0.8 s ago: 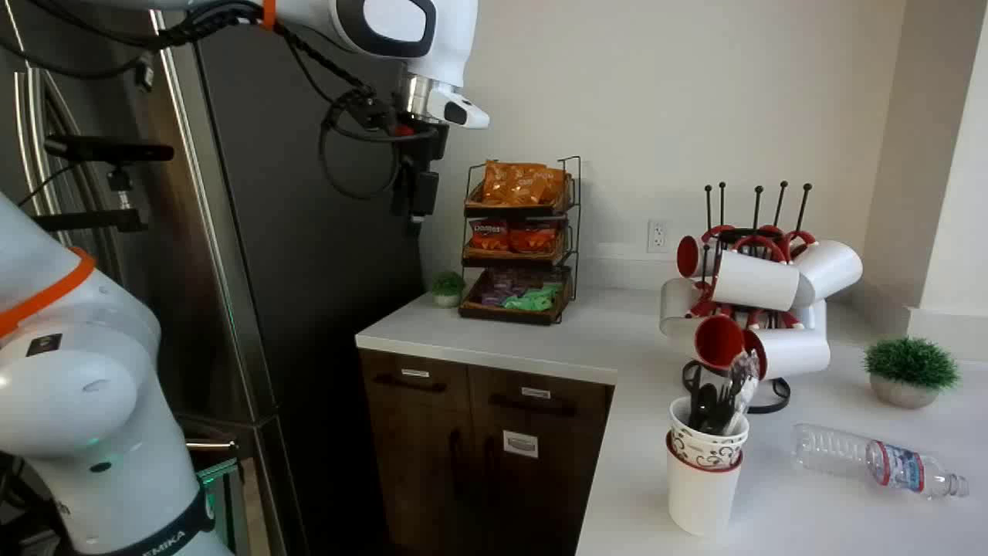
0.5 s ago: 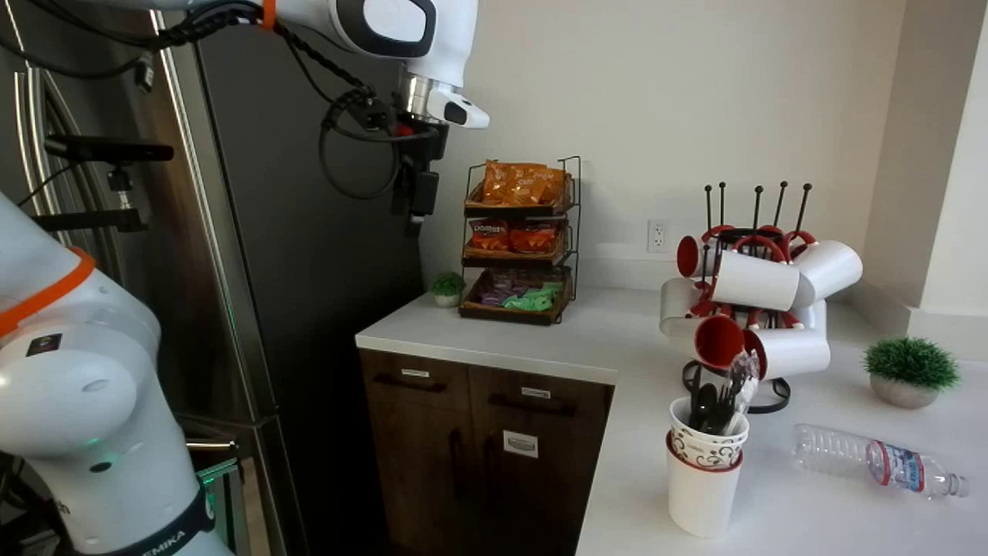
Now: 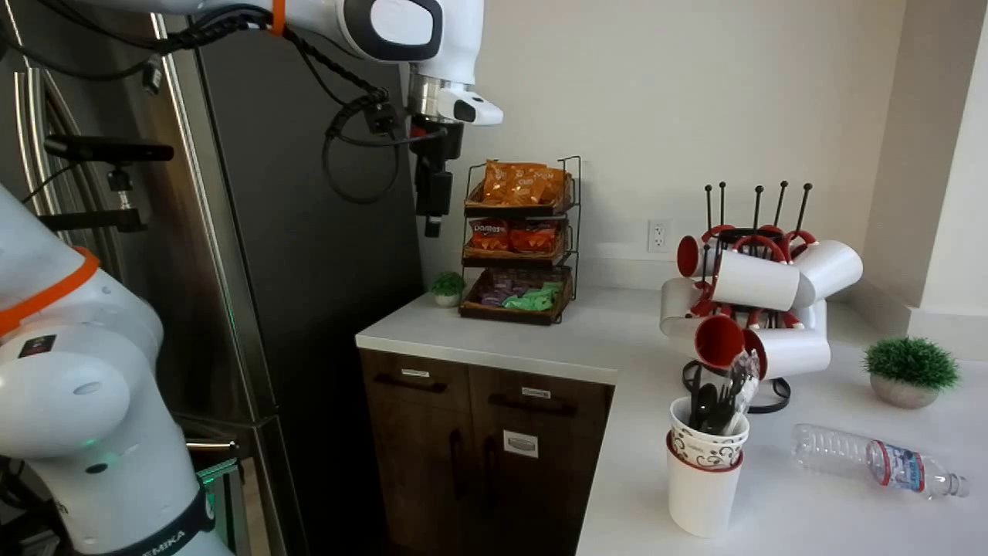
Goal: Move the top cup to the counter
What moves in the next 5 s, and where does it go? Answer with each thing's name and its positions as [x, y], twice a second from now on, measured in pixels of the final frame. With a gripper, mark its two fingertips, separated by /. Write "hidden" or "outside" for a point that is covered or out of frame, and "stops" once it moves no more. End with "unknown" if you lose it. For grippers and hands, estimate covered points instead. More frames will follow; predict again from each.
patterned paper cup with cutlery: [706, 446] [706, 446] [706, 446] [706, 446] [706, 446] [706, 446] [706, 446] [706, 446] [706, 446] [709, 444] [719, 429]
gripper: [434, 237]/[424, 218] [527, 264]/[525, 240] [630, 305]/[632, 274] [657, 329]/[662, 294] [669, 363]/[670, 329] [685, 399]/[686, 371] [682, 417]/[684, 401] [685, 427]/[687, 413] [694, 433]/[697, 422] [702, 439]/[705, 434] [710, 423]/[711, 421]

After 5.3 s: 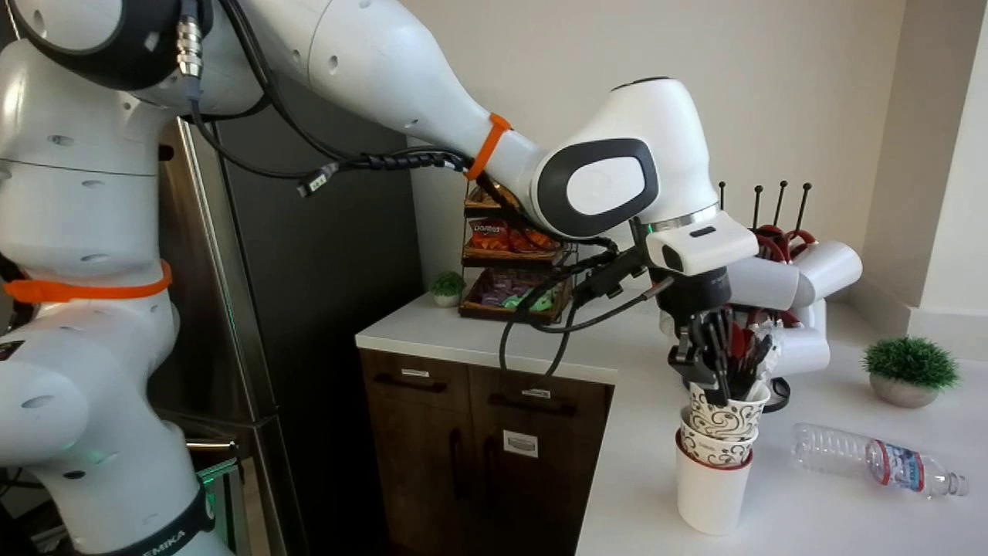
patterned paper cup with cutlery: [724, 422] [738, 391] [758, 352] [804, 378] [836, 449] [857, 510] [886, 545] [886, 554] [883, 553] stops
gripper: [719, 405]/[720, 403] [730, 369]/[731, 367] [747, 324]/[748, 323] [787, 343]/[788, 341] [813, 424]/[815, 422] [838, 483]/[841, 481] [863, 519]/[866, 517] [855, 549]/[858, 548] outside/[890, 530] [882, 439]/[913, 369] [772, 307]/[774, 246]

